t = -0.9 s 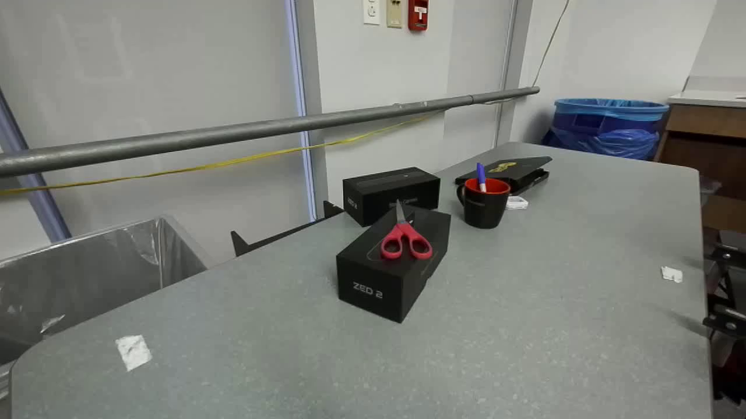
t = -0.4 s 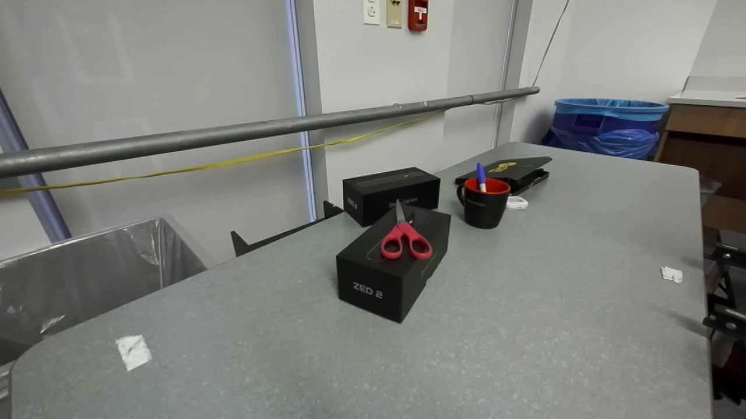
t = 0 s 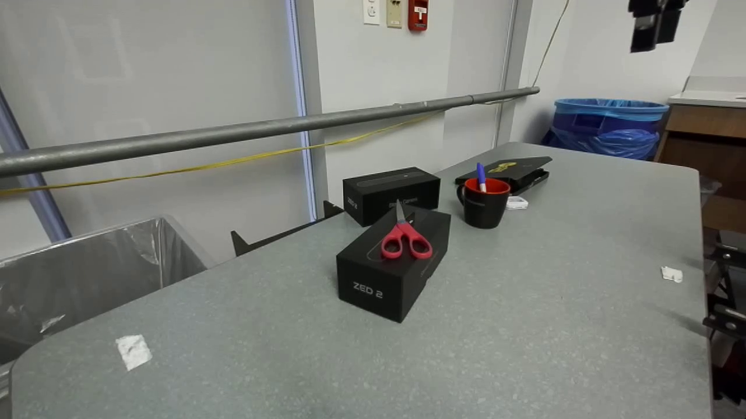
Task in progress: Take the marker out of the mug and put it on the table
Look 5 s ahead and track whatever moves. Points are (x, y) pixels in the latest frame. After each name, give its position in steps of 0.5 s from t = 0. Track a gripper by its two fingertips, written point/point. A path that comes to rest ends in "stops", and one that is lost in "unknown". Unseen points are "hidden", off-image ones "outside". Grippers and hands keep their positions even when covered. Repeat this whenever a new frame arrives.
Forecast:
blue-capped marker: (484, 193) (484, 193) (484, 193) (484, 193) (484, 193) (484, 193) (484, 193) (485, 187) (488, 173) (493, 161) (535, 187)
gripper: (662, 40)/(642, 49) (625, 54)/(601, 62) (607, 74)/(581, 84) (545, 152)/(510, 163) (535, 164)/(498, 172) (530, 161)/(491, 168) (502, 168)/(464, 172) (484, 172)/(462, 174) (477, 165)/(473, 165) (490, 132)/(487, 132) (552, 124)/(548, 124)

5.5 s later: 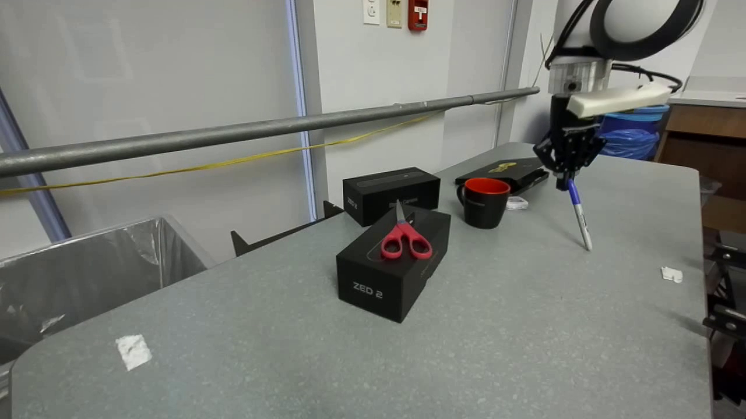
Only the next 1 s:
blue-capped marker: (579, 214) (552, 225) (549, 227)
gripper: (566, 187)/(562, 188) (529, 193)/(519, 195) (527, 179)/(494, 182)

